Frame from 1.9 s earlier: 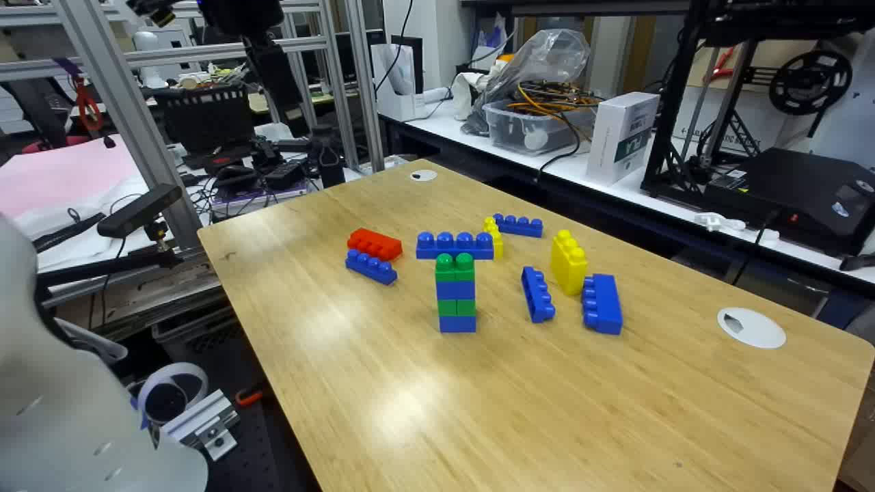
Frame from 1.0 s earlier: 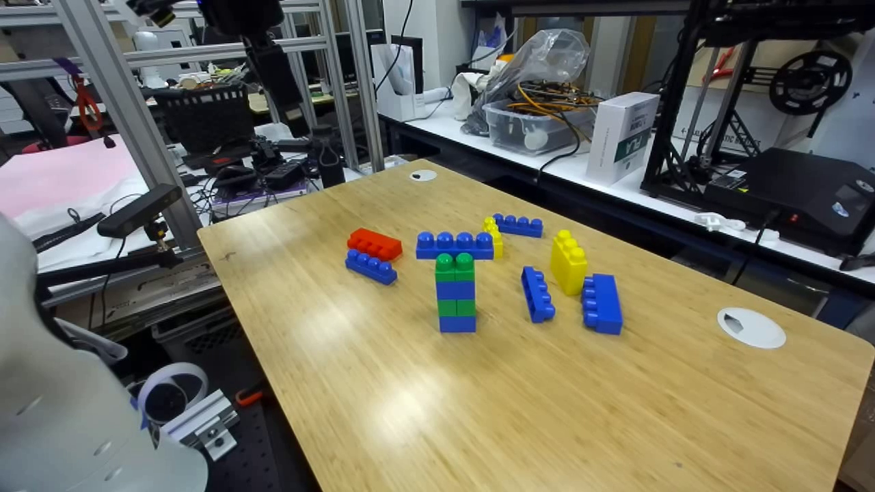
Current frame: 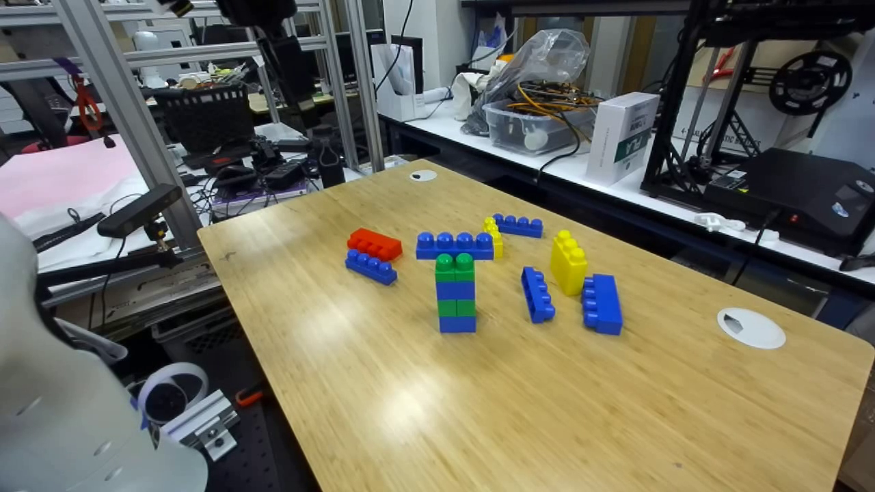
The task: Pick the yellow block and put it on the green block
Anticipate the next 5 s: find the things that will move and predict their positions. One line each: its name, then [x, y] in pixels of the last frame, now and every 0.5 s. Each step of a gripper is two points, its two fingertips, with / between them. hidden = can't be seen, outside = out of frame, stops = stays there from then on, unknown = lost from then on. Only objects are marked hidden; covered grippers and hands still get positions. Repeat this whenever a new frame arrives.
gripper: [315, 124]/[297, 104] [318, 123]/[299, 104] [355, 108]/[329, 95] [412, 111]/[378, 103] [445, 125]/[407, 117] [445, 123]/[407, 115] [465, 115]/[427, 108] [490, 118]/[450, 112] [506, 153]/[464, 147] [502, 175]/[461, 168] [501, 181]/[460, 173]

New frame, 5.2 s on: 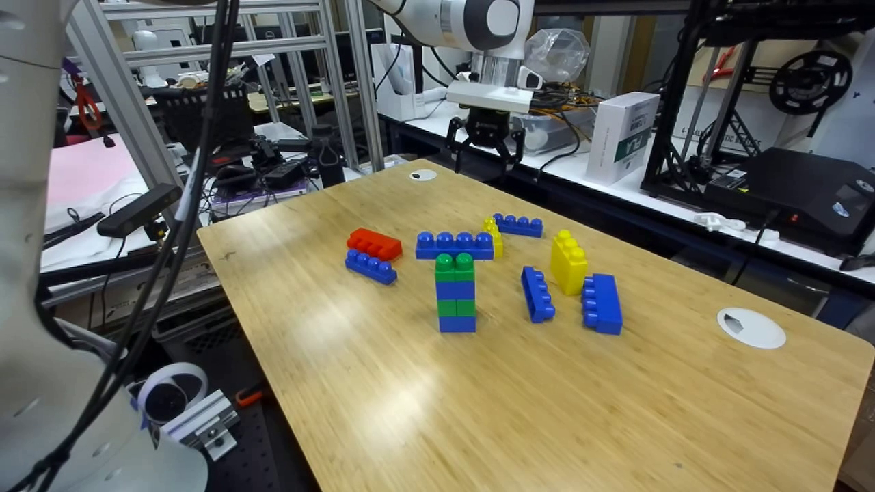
gripper: [501, 181]/[460, 173] [497, 199]/[458, 192] [495, 208]/[457, 203] [499, 213]/[461, 210] [505, 218]/[467, 217] [513, 216]/[476, 216] [512, 216]/[475, 216] [510, 226]/[473, 224] [511, 230]/[474, 228] [510, 231]/[475, 230] [501, 235]/[484, 235]

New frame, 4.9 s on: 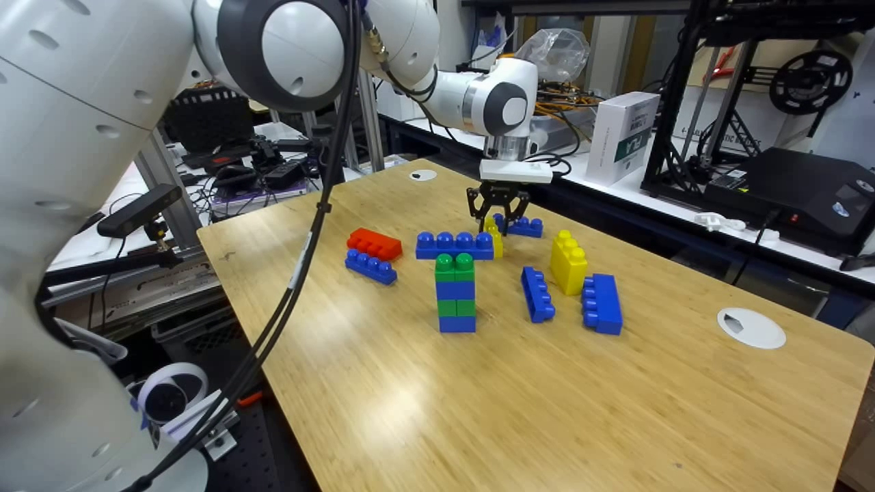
yellow three-stud block: [494, 239] [495, 238] [490, 228] [480, 211] [479, 185] [474, 181] [468, 179] [461, 182] [451, 183] [443, 188] [442, 168]
gripper: [504, 234]/[482, 234] [501, 235]/[487, 235] [497, 226]/[483, 225] [488, 212]/[474, 209] [489, 185]/[475, 180] [483, 180]/[471, 174] [477, 180]/[465, 173] [468, 181]/[458, 174] [458, 182]/[447, 175] [450, 187]/[439, 179] [450, 187]/[439, 179]

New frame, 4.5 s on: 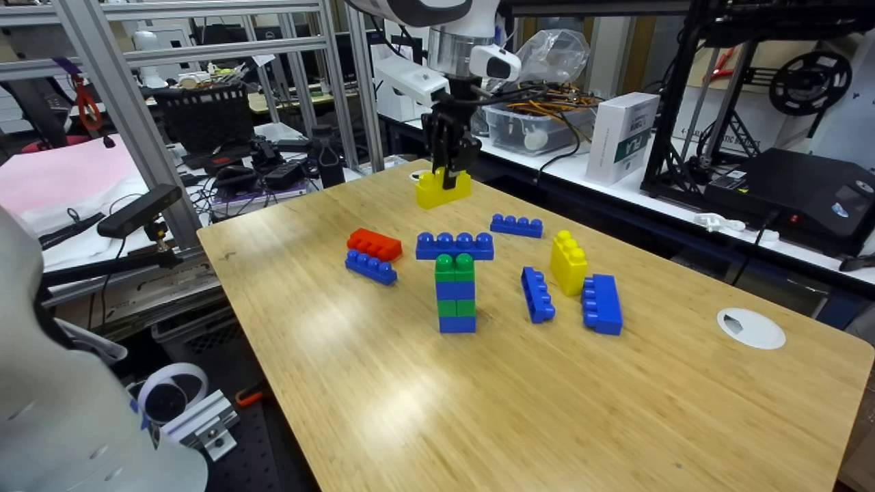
yellow three-stud block: [443, 189] [442, 166] [441, 144] [441, 130] [446, 154] [450, 178] [444, 199] [444, 214] [453, 226] [456, 232] [457, 237]
gripper: [450, 187]/[439, 179] [450, 187]/[439, 179] [446, 152]/[434, 144] [451, 132]/[440, 124] [466, 187]/[460, 176] [465, 186]/[462, 176] [445, 200]/[445, 189] [444, 218]/[445, 207] [455, 228]/[455, 216] [456, 235]/[456, 222] [458, 239]/[457, 226]

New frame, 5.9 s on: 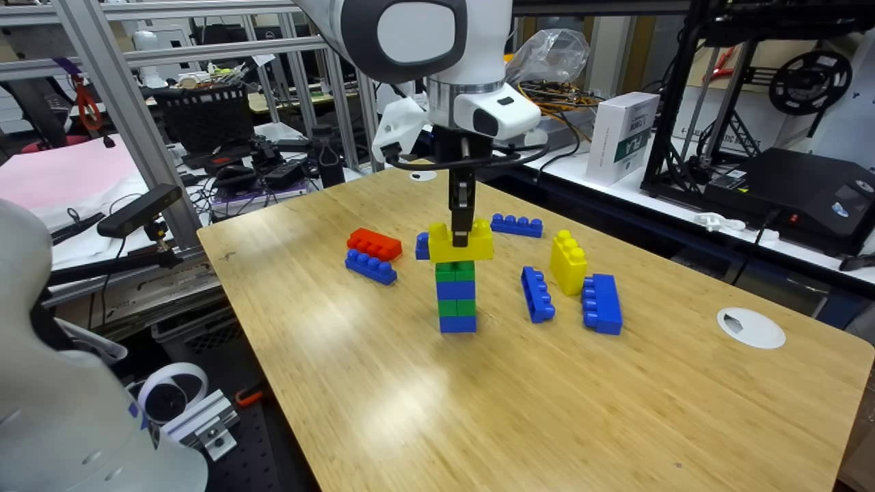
gripper: [462, 245]/[461, 232] [460, 250]/[458, 237] [460, 251]/[458, 238] [459, 254]/[457, 241] [460, 254]/[457, 239] [462, 258]/[455, 225] [466, 239]/[455, 206] [473, 183]/[462, 162] [460, 185]/[458, 181] [454, 193]/[454, 193] [444, 206]/[444, 206]

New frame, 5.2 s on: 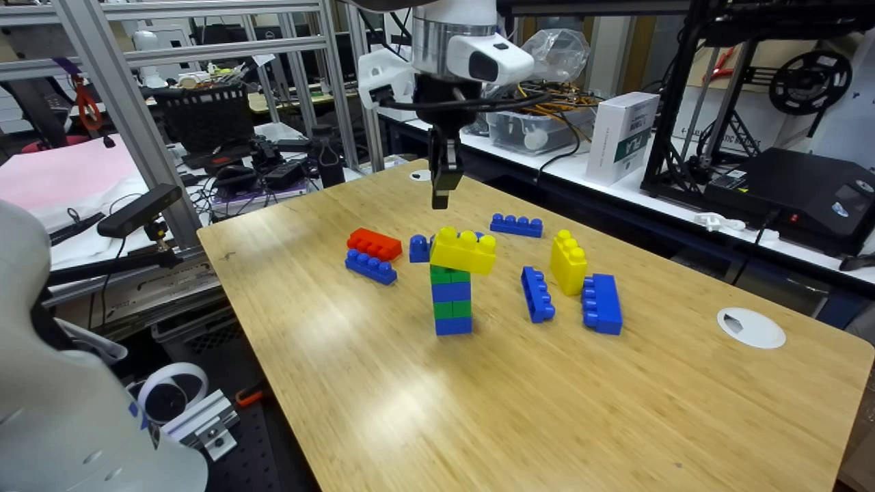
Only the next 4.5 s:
gripper: [441, 208]/[441, 207] [445, 220]/[445, 219] [451, 228]/[451, 228] [453, 227]/[453, 227] [452, 231]/[452, 230] [447, 233]/[447, 232] [444, 236]/[444, 236] [443, 238]/[443, 237] [446, 233]/[445, 233] [457, 205]/[457, 205]

